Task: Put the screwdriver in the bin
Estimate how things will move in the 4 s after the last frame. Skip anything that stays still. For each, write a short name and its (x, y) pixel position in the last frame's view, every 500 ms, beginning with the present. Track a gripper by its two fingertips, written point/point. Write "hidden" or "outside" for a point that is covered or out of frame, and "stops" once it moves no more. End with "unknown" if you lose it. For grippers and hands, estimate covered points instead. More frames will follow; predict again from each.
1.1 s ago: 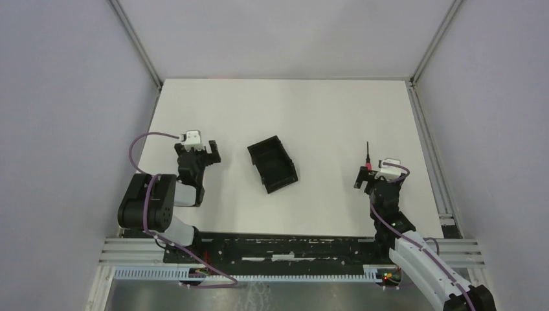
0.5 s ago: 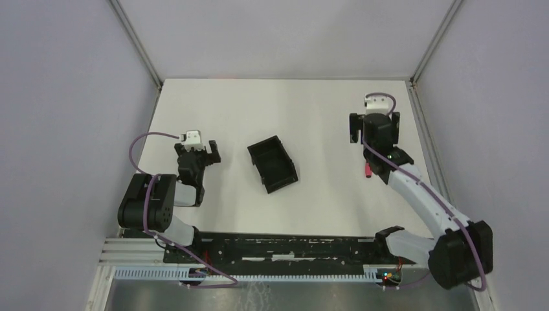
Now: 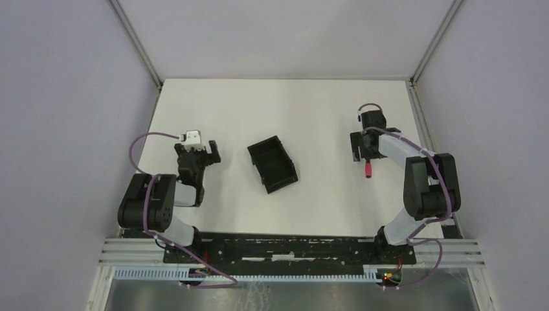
red-handled screwdriver: (368, 161) (368, 155) (351, 132) (291, 143) (271, 153) (275, 165) stops
robot's right gripper: (359, 159)/(379, 156) (368, 159)/(368, 159) (369, 130)/(369, 130) (279, 145)/(279, 145) (273, 159)/(273, 159) (271, 167)/(280, 158) (279, 139)/(300, 122) (340, 159)/(365, 153) (346, 166)/(370, 162)

